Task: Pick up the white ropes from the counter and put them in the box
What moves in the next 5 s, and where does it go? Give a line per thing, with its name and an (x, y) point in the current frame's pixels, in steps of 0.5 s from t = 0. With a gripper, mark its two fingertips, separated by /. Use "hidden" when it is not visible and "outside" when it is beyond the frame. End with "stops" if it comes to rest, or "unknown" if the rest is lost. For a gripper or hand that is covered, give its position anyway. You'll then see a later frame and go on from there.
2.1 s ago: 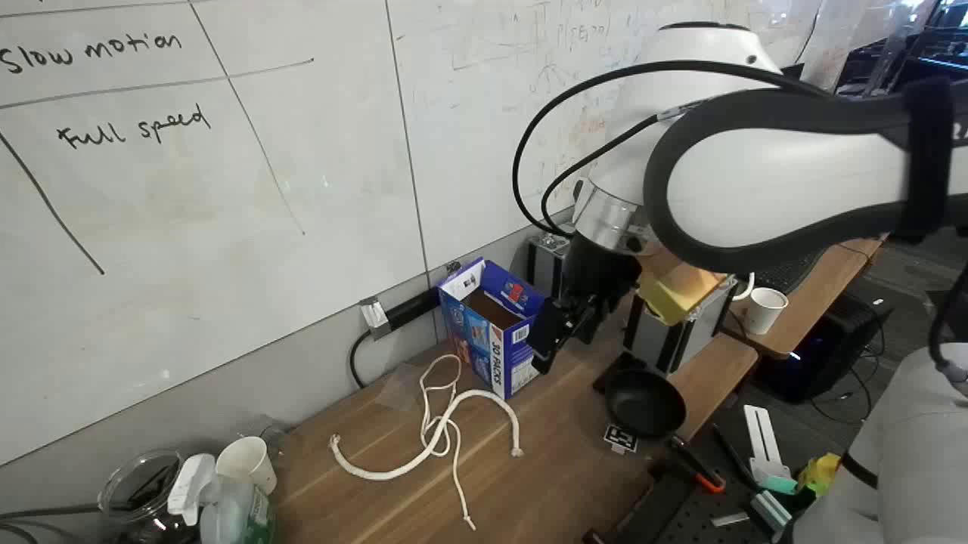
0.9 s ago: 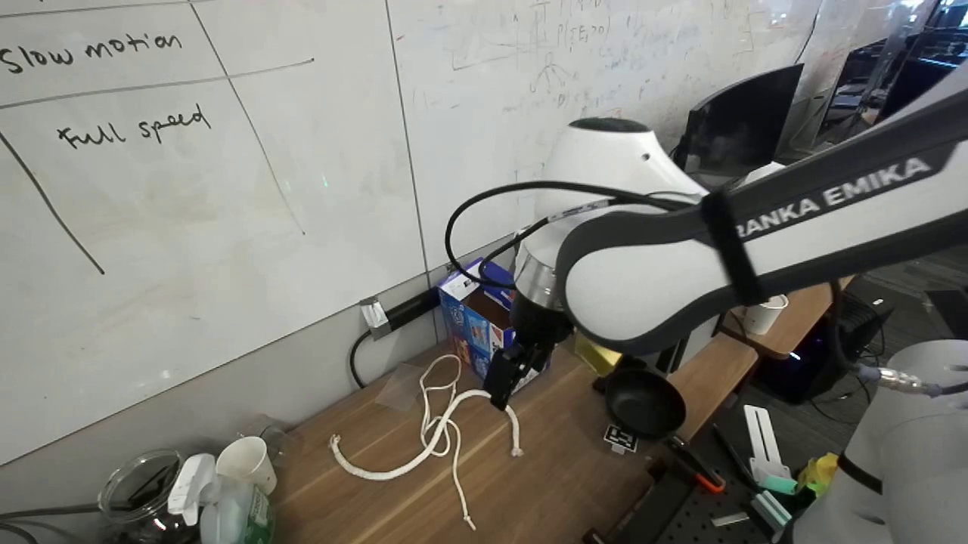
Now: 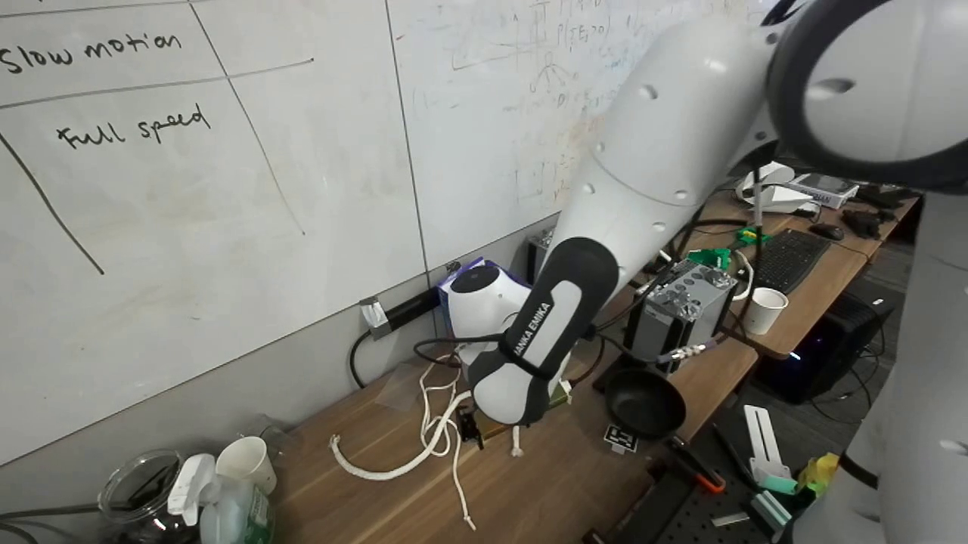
thick white rope: (433, 435) (433, 435) (433, 435) (433, 435) (433, 435) (433, 435) (433, 435) (433, 435) (433, 434) (429, 413) (436, 364)
gripper: (524, 422)/(483, 444) (490, 450)/(446, 457) (470, 448)/(429, 447) (467, 446)/(428, 443) (467, 440)/(430, 436) (465, 436)/(428, 431) (464, 434)/(428, 430) (451, 434)/(435, 432) (448, 431)/(443, 431) (447, 392)/(441, 392) (443, 317)/(437, 317)

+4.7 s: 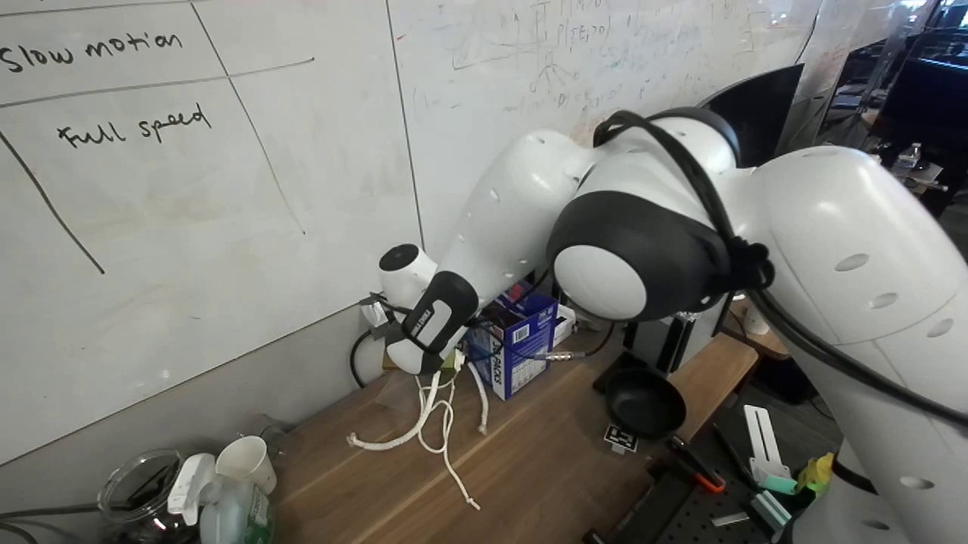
thick white rope: (428, 403) (439, 344) (451, 287) (461, 261) (471, 250) (477, 249) (480, 261) (487, 290) (494, 323) (495, 342) (491, 351)
gripper: (444, 368)/(438, 368) (444, 295)/(438, 295) (460, 246)/(453, 246) (472, 217)/(466, 217) (470, 205)/(464, 205) (475, 198)/(470, 198) (483, 203)/(477, 204) (490, 244)/(484, 245) (499, 289)/(494, 290) (510, 320)/(499, 322) (517, 320)/(486, 329)

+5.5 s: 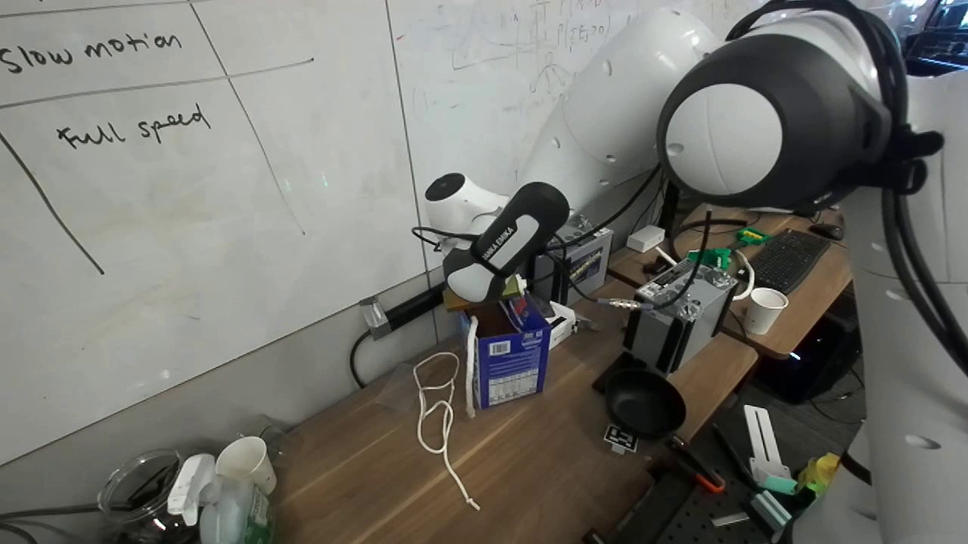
gripper: (507, 302)/(470, 312) (484, 276)/(444, 284) (450, 313)/(405, 323) (458, 373)/(411, 390) (484, 419)/(439, 441) (495, 420)/(454, 440) (493, 409)/(454, 423) (489, 395)/(450, 406) (490, 391)/(453, 402) (487, 395)/(456, 403) (474, 400)/(465, 402)

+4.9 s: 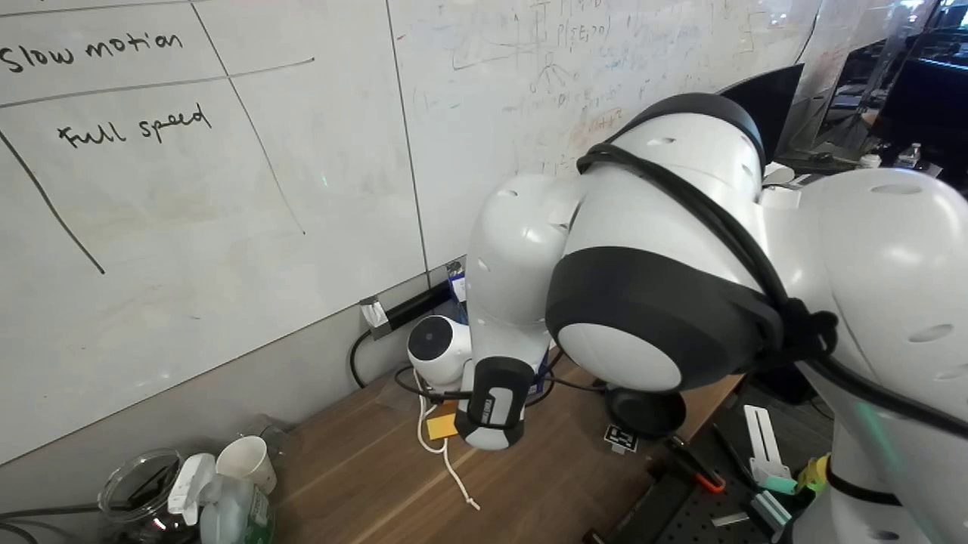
gripper: (478, 398)/(462, 402) (472, 400)/(465, 401) (464, 363)/(458, 364) (458, 303)/(451, 303) (467, 268)/(460, 269) (497, 272)/(491, 274) (508, 300)/(502, 302) (506, 309)/(500, 311) (504, 303)/(498, 304) (501, 302)/(494, 304) (506, 294)/(480, 300)

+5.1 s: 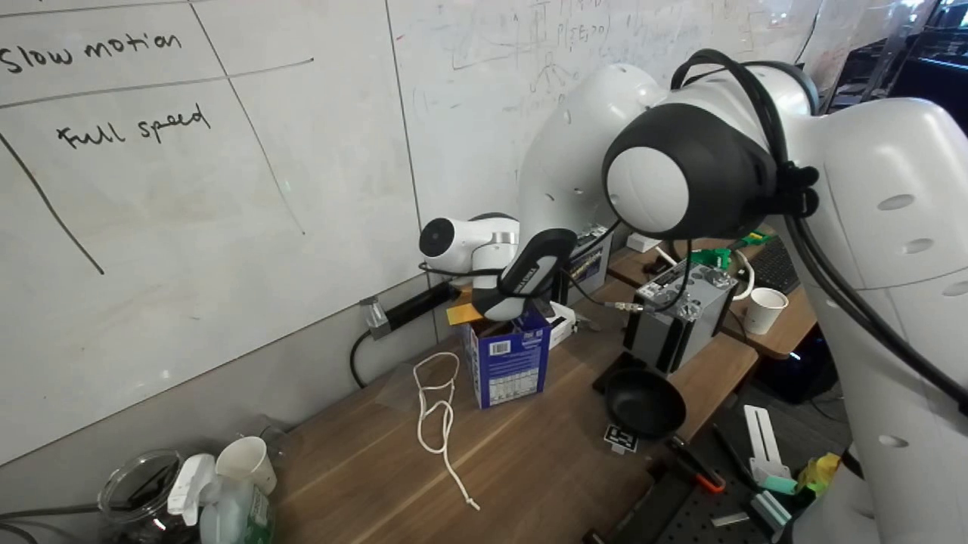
gripper: (506, 291)/(478, 298) (489, 264)/(453, 271) (442, 276)/(399, 284) (435, 352)/(389, 363) (443, 402)/(399, 416) (453, 427)/(413, 441) (460, 421)/(422, 433) (456, 415)/(419, 423) stops

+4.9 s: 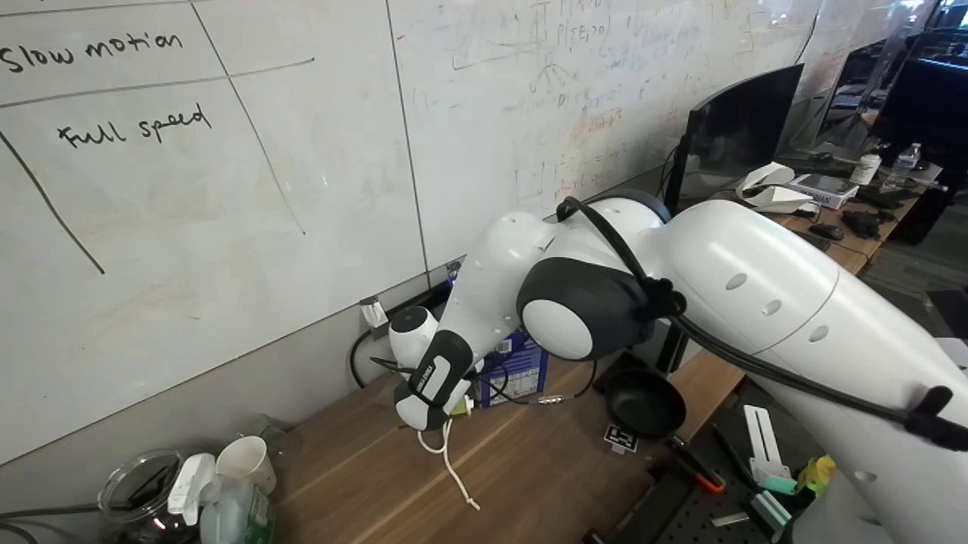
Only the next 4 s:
thin white rope: (440, 417) (440, 417) (440, 417) (440, 418) (439, 421) (439, 422) (437, 400) (439, 355) (454, 304)
gripper: (453, 413)/(418, 421) (453, 410)/(418, 419) (454, 410)/(419, 418) (449, 411)/(421, 418) (437, 413)/(430, 415) (437, 411)/(430, 413) (433, 386)/(427, 387) (436, 336)/(430, 338) (467, 269)/(461, 271)

